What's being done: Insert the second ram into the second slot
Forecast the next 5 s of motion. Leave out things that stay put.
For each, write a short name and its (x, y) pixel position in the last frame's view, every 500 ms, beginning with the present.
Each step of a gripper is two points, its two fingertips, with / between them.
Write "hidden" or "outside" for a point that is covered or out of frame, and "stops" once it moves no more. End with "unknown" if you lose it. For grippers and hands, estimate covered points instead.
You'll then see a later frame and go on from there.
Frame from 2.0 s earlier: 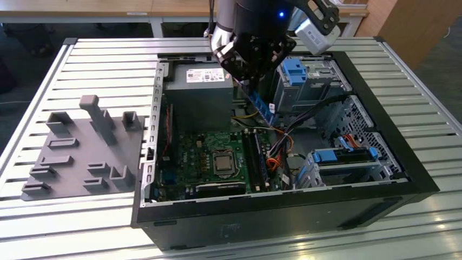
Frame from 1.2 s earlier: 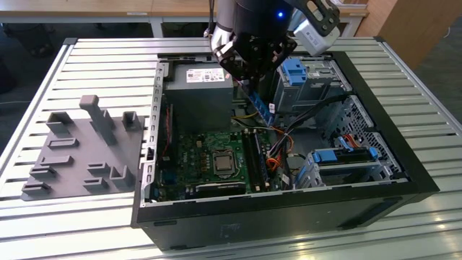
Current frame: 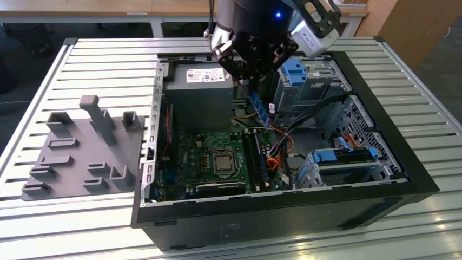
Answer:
blue RAM stick: (254, 98) (254, 99) (254, 99) (254, 99) (253, 100) (253, 101) (253, 103) (253, 106) stops

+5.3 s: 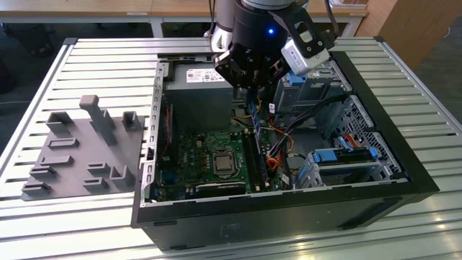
blue RAM stick: (253, 109) (253, 110) (253, 110) (253, 111) (253, 112) (252, 114) (252, 116) (252, 118) (252, 120) (251, 122) (251, 124)
gripper: (252, 100)/(250, 100) (252, 101)/(250, 102) (252, 102)/(250, 102) (252, 103)/(250, 103) (252, 104)/(250, 104) (252, 105)/(250, 105) (251, 107)/(249, 107) (251, 109)/(249, 109) (251, 111)/(249, 111) (250, 113)/(249, 113) (250, 115)/(248, 115)

